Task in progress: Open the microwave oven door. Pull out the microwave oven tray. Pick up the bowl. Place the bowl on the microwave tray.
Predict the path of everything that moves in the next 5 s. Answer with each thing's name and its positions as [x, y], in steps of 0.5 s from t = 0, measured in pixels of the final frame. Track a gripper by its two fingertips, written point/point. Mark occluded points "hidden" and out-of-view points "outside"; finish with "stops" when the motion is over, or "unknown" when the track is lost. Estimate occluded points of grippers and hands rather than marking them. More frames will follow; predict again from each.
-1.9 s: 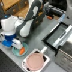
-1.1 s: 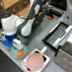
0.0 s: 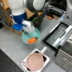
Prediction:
teal bowl: [31, 36] [42, 33] [50, 33] [56, 33] [61, 34] [65, 36] [66, 38] [67, 39] stops
orange toy carrot: [32, 40] [43, 38] [51, 37] [57, 38] [62, 39] [65, 41] [67, 42] hidden hidden hidden [68, 42]
gripper: [26, 33]/[26, 33] [36, 31]/[36, 31] [45, 30]/[45, 30] [51, 31]/[51, 31] [55, 32]/[55, 32] [59, 35]/[59, 35] [61, 36]/[61, 36] [58, 36]/[63, 38] [55, 30]/[64, 33] [48, 20]/[56, 22] [36, 27]/[43, 29]

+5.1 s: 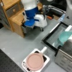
teal bowl: [67, 39] [67, 39] [67, 39] [67, 39] [67, 39] [67, 39] [67, 39] [67, 39] [68, 39] [71, 40] hidden
black-framed glass oven door: [58, 36] [58, 36] [58, 36] [58, 36] [58, 36] [58, 36] [58, 36] [58, 35] [60, 34] [62, 33] [68, 35]
gripper: [35, 29]/[42, 31] [41, 34]/[48, 37] [46, 39]/[53, 41] [40, 36]/[47, 37] [42, 38]/[48, 39] [43, 41]/[49, 42] [44, 41]/[51, 42] [46, 41]/[52, 41] [50, 37]/[55, 36] [53, 37]/[58, 36] [60, 40]/[66, 39]

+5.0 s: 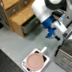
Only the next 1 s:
black-framed glass oven door: [68, 35] [70, 38] [70, 38]
gripper: [60, 40]/[66, 39] [62, 33]/[67, 32] [53, 23]/[59, 25]

